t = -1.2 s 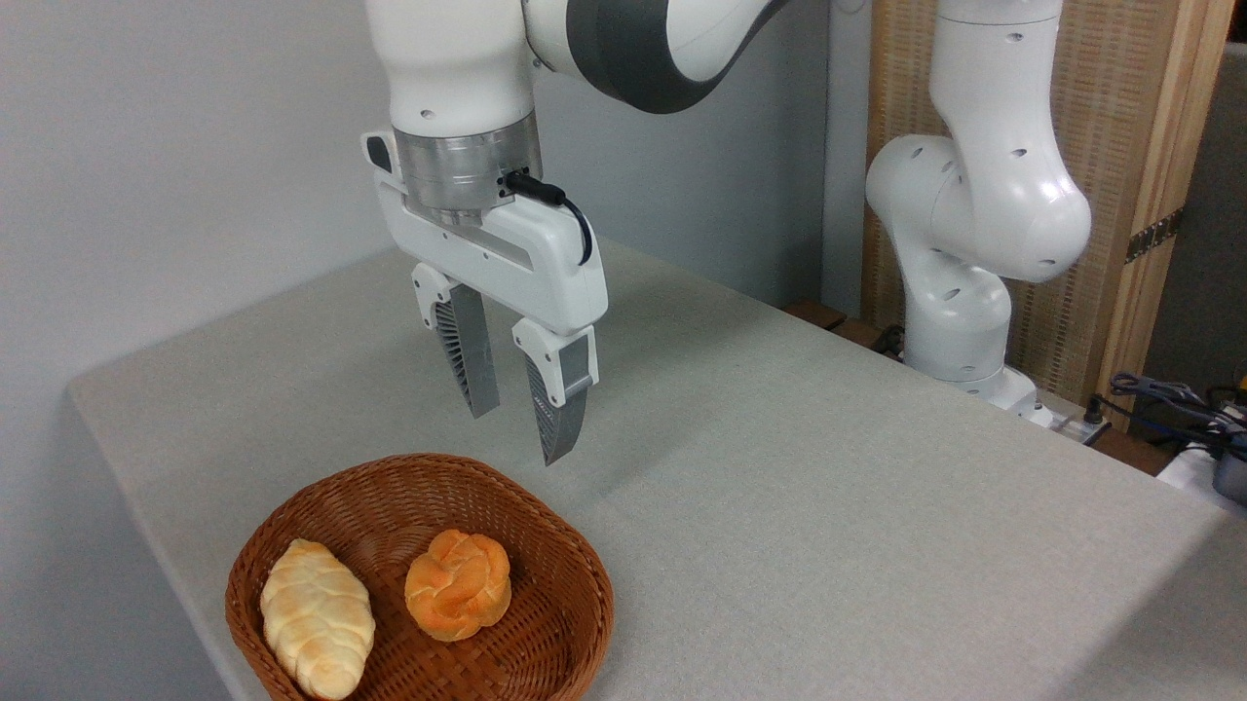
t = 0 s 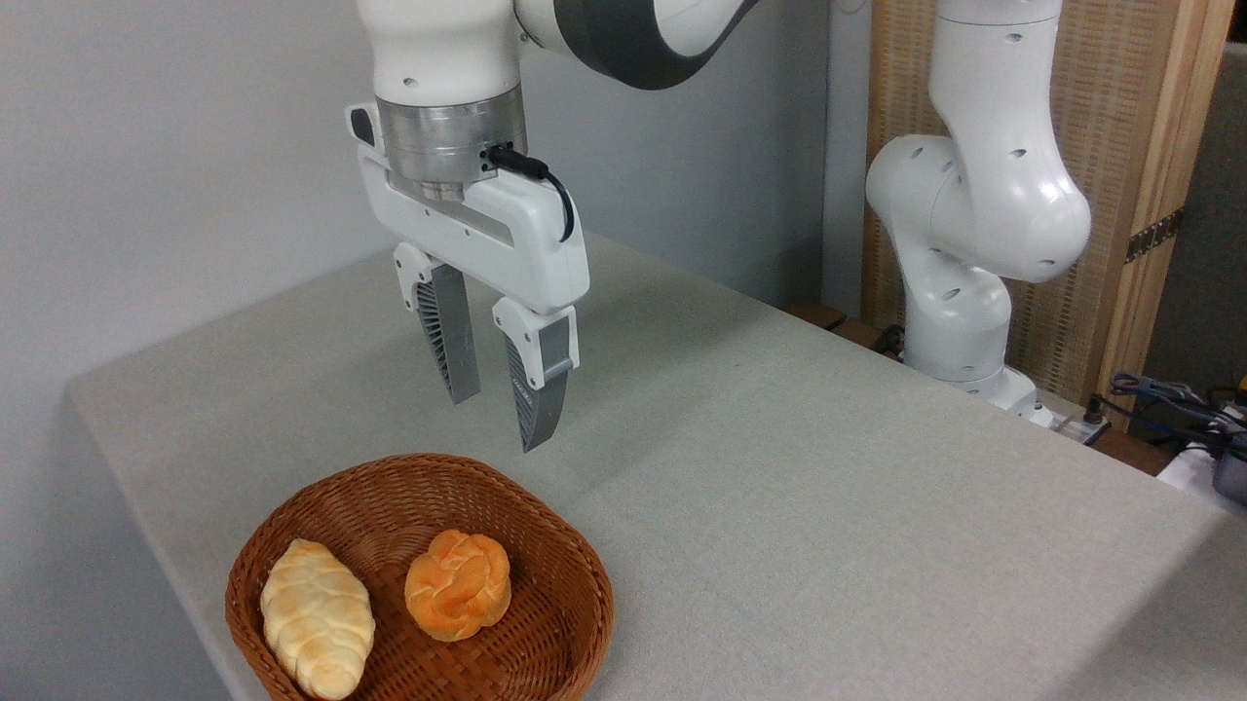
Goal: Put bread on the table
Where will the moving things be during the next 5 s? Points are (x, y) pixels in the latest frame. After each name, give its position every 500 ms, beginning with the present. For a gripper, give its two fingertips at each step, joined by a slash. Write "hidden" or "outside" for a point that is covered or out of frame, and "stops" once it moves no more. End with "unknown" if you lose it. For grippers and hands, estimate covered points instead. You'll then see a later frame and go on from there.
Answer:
round orange bread roll: (458, 584) (458, 584) (458, 584) (458, 584) (455, 582) (451, 563) (453, 524) (471, 482) (557, 428) (571, 435) (585, 441)
robot gripper: (464, 397)/(536, 448) (459, 402)/(529, 452) (440, 435)/(509, 487) (424, 509)/(491, 560) (437, 557)/(499, 603) (436, 543)/(494, 588) (439, 502)/(487, 539) (460, 459)/(498, 489) (546, 405)/(585, 434) (527, 397)/(573, 433) (509, 388)/(561, 431)

